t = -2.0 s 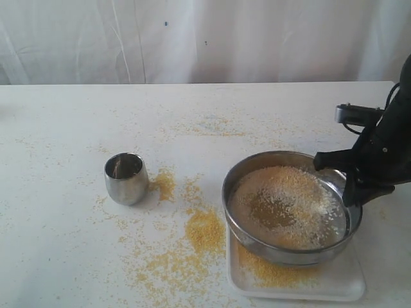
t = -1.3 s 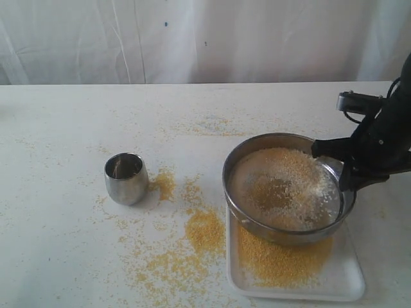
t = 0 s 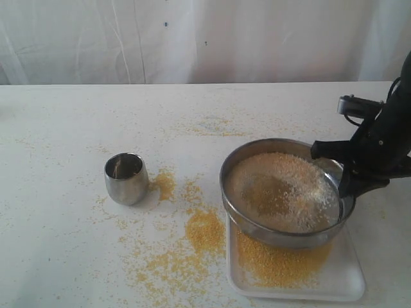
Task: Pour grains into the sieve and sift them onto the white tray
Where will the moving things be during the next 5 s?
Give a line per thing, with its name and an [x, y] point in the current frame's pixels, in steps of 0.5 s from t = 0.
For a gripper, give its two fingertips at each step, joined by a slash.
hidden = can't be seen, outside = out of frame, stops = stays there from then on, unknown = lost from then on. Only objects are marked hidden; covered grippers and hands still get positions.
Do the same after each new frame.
round metal sieve: [288, 194] [289, 206] [289, 214] [291, 217] [289, 214] [285, 198] [283, 175] [284, 166] [291, 194] [287, 201] [283, 189]
white rectangular tray: [291, 235] [291, 235] [291, 235] [291, 235] [291, 235] [291, 235] [291, 235] [290, 235] [289, 234] [283, 235] [281, 235]
robot's right gripper: [340, 195]/[343, 196] [341, 193]/[344, 194] [343, 211]/[346, 212] [345, 203]/[348, 203] [345, 213]/[348, 213] [341, 204]/[344, 205] [335, 174]/[338, 175] [335, 167]/[337, 168] [344, 196]/[347, 196] [337, 191]/[340, 192] [335, 193]/[338, 193]

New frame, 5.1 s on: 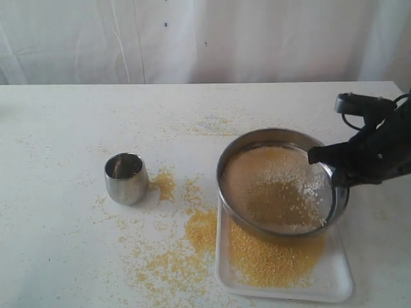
round metal sieve: [283, 186] [282, 209] [283, 191] [282, 207] [281, 207] [279, 191] [277, 203] [280, 176] [278, 180] [280, 175] [281, 175]
robot's right gripper: [335, 182]/[337, 183] [336, 197]/[339, 198] [335, 190]/[338, 191] [336, 203]/[339, 203] [334, 200]/[337, 201] [333, 195]/[336, 195] [332, 201]/[335, 202] [332, 199]/[335, 200] [333, 200]/[336, 201] [332, 188]/[335, 189] [333, 200]/[336, 201]

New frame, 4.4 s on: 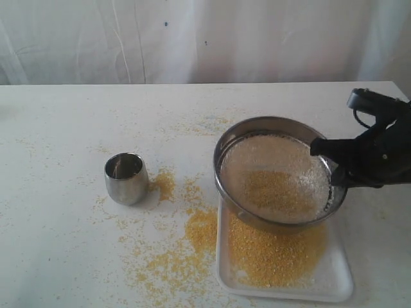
round metal sieve: [280, 175] [281, 175] [281, 175] [278, 203] [281, 201] [284, 198] [283, 190] [296, 144] [298, 148] [276, 191] [275, 210]
robot's right gripper: [333, 182]/[336, 183] [332, 202]/[335, 203] [334, 184]/[337, 185] [335, 204]/[337, 205] [335, 223]/[338, 224] [340, 197]/[343, 198] [337, 186]/[340, 186] [355, 131]/[358, 131] [356, 130]/[359, 129] [327, 179]/[330, 179] [324, 209]/[327, 209]

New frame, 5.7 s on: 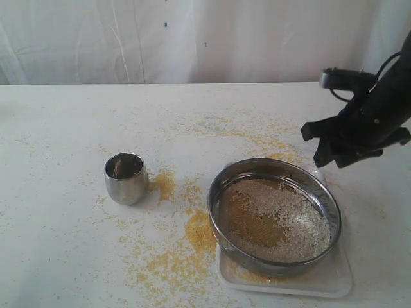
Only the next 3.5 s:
robot's right gripper: [316, 163]/[337, 164] [382, 95]/[382, 95] outside outside outside outside outside outside

